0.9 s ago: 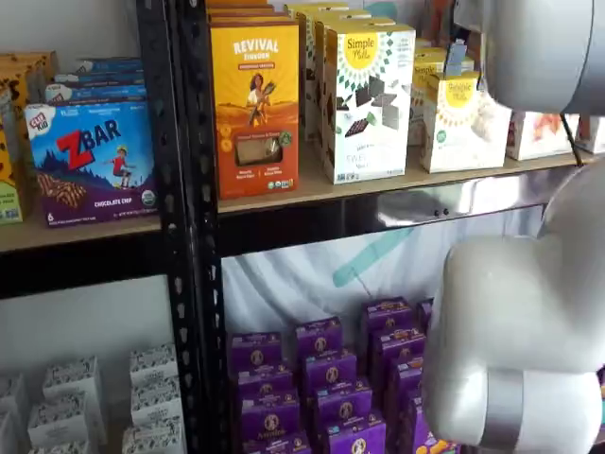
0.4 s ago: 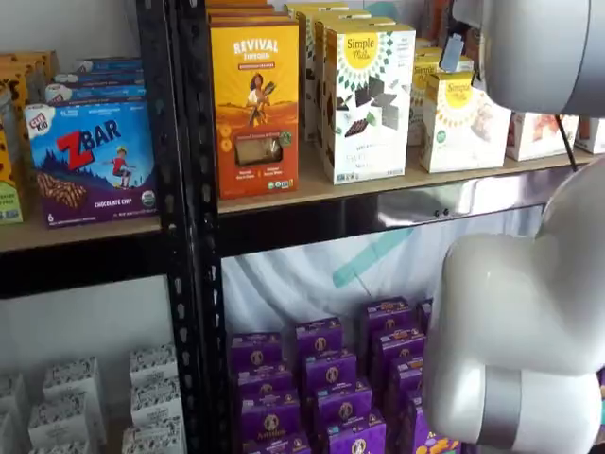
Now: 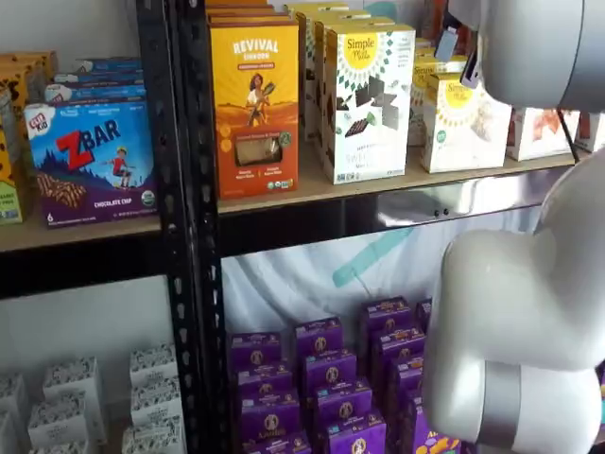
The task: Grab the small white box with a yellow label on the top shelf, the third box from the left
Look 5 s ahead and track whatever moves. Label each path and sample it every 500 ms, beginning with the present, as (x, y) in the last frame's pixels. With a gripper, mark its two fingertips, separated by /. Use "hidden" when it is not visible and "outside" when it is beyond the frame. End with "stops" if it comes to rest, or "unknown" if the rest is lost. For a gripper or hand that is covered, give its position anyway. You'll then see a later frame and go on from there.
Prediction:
small white box with yellow label: (465, 123) (465, 123) (465, 123) (465, 123) (465, 123) (467, 123) (468, 123) (469, 123) (471, 123) (479, 136) (484, 151)
robot gripper: (441, 60)/(468, 86) (441, 67)/(465, 95) (446, 77)/(472, 105) (447, 83)/(473, 112) (449, 88)/(471, 116) (452, 93)/(468, 116) (454, 96)/(466, 115) (457, 98)/(465, 113) (459, 98)/(468, 113) (468, 109)/(478, 126) (472, 123)/(482, 140)

